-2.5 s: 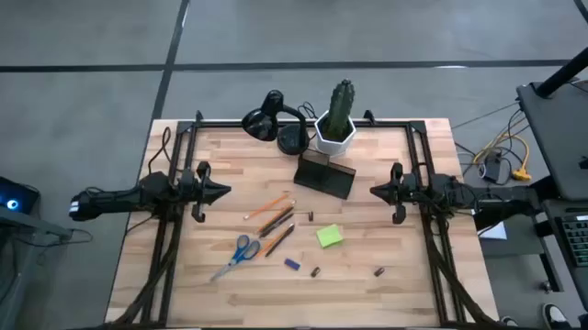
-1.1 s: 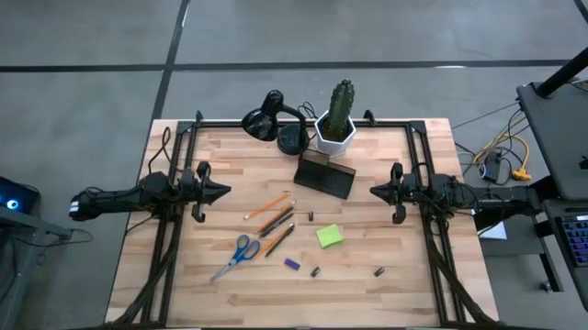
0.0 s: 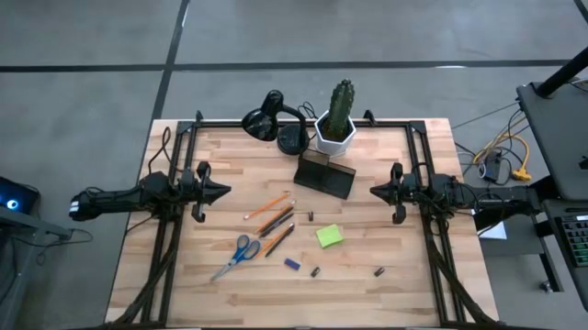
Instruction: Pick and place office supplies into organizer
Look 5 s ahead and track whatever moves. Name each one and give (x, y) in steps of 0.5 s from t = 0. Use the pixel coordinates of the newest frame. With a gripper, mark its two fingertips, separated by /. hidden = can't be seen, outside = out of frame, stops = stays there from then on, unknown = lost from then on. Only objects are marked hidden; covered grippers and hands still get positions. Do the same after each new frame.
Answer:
robot's left gripper: (228, 189)/(228, 189) (228, 189)/(228, 189) (228, 189)/(228, 189) (228, 189)/(228, 189) (228, 184)/(228, 184) (228, 181)/(228, 181) (221, 175)/(221, 175) (215, 167)/(215, 167) (216, 166)/(216, 166) (221, 166)/(220, 170) (218, 159)/(216, 164)
robot's right gripper: (369, 190)/(369, 190) (369, 190)/(369, 190) (369, 190)/(369, 190) (369, 190)/(369, 190) (369, 190)/(369, 190) (369, 190)/(369, 190) (369, 189)/(369, 189) (369, 190)/(369, 190) (374, 170)/(374, 170) (378, 167)/(377, 166) (378, 165)/(376, 161)

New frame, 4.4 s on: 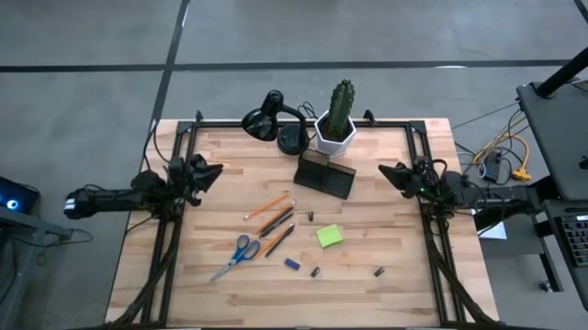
robot's right gripper: (378, 167)/(377, 166) (384, 165)/(381, 161) (357, 165)/(358, 161) (341, 179)/(343, 175) (322, 196)/(325, 191) (313, 201)/(321, 198) (303, 211)/(312, 209) stops

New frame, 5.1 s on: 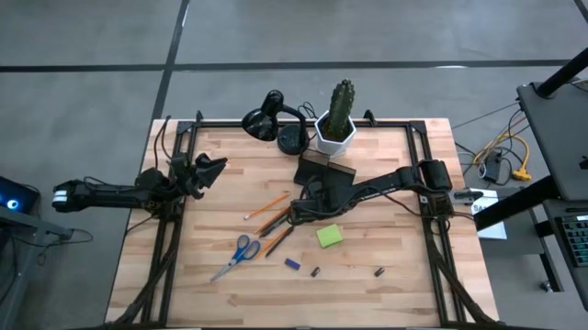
robot's right gripper: (305, 212)/(315, 210) (306, 212)/(315, 210) (308, 212)/(312, 211) (310, 212)/(310, 212) (309, 214)/(309, 214) (303, 210)/(303, 210) (304, 193)/(304, 193) (306, 177)/(306, 177) (308, 172)/(308, 172) (307, 174)/(307, 174) (313, 180)/(313, 180)

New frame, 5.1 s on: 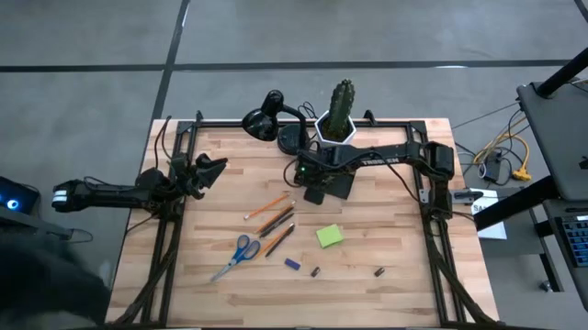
robot's right gripper: (312, 181)/(312, 181) (313, 182)/(313, 181) (311, 182)/(311, 182) (311, 183)/(311, 182) (307, 182)/(309, 178) (306, 184)/(309, 179) (309, 196)/(313, 191) (321, 218)/(327, 214) (339, 241)/(347, 238) (320, 268)/(319, 260) (321, 273)/(316, 262)

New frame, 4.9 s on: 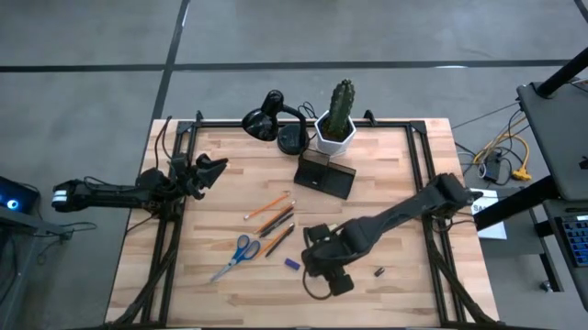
robot's right gripper: (321, 272)/(317, 262) (322, 277)/(317, 268) (319, 279)/(313, 271) (318, 276)/(313, 269) (319, 273)/(316, 269) (318, 273)/(315, 270) (317, 274)/(315, 270) (317, 275)/(317, 275) (321, 265)/(321, 265) (312, 240)/(312, 240) (307, 204)/(307, 204)

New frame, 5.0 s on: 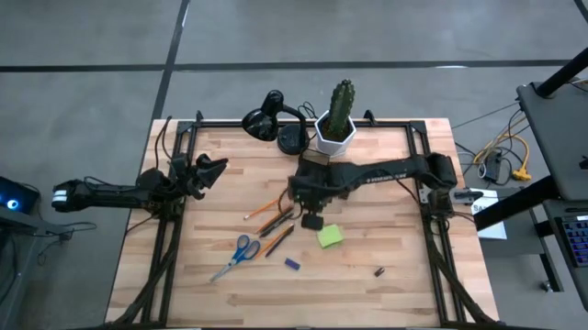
robot's right gripper: (307, 204)/(307, 204) (310, 176)/(310, 176) (314, 173)/(314, 173) (315, 176)/(315, 176) (317, 179)/(317, 179) (315, 180)/(315, 180) (315, 180)/(315, 180) (315, 182)/(317, 178) (313, 180)/(315, 176) (313, 198)/(314, 192) (321, 230)/(321, 223)

